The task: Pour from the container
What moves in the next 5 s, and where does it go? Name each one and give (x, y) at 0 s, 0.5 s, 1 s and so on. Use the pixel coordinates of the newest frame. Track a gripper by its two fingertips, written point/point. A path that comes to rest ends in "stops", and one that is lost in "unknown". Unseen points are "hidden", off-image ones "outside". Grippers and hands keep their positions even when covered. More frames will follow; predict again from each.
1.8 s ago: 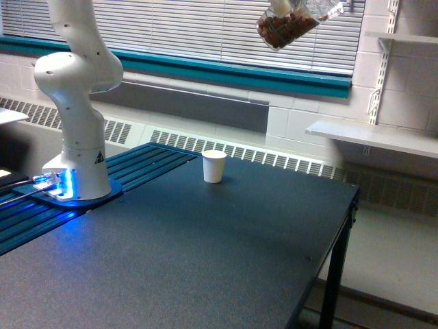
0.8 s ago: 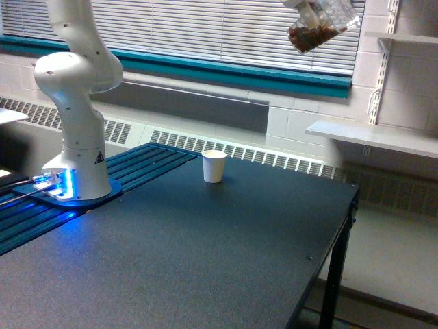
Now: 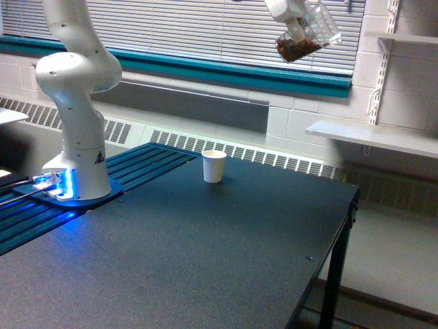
clear plastic cup: (308, 34) (299, 41) (290, 49) (275, 59) (256, 71) (238, 83) (228, 94) (222, 103) (217, 104) (208, 110) (199, 114)
brown beans: (295, 49) (288, 55) (280, 61) (266, 70) (246, 81) (228, 92) (218, 101) (211, 108) (207, 109) (200, 114) (195, 121)
gripper: (304, 43)/(305, 43) (302, 48)/(303, 48) (291, 57)/(291, 57) (273, 63)/(274, 63) (252, 76)/(252, 76) (236, 88)/(237, 87) (224, 100)/(225, 100) (221, 107)/(221, 106) (217, 107)/(217, 107) (206, 113)/(207, 112) (196, 117)/(197, 117)

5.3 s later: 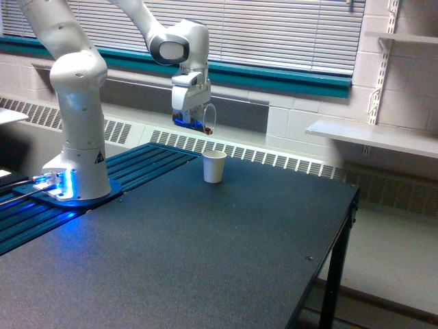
clear plastic cup: (194, 117) (194, 119) (195, 122) (196, 124) (196, 125) (197, 127) (199, 129) (200, 130) (201, 132) (204, 133) (206, 134)
brown beans: (192, 124) (192, 127) (192, 130) (194, 132) (196, 135) (196, 136) (199, 139) (204, 143) (207, 147) (212, 150) (214, 153)
gripper: (193, 119)/(194, 119) (193, 123)/(194, 122) (193, 125)/(194, 124) (194, 126)/(195, 126) (194, 128)/(195, 127) (195, 129)/(196, 128) (196, 130)/(197, 129) (197, 132)/(198, 131) (197, 134)/(199, 133) (201, 134)/(202, 133) (202, 135)/(204, 134)

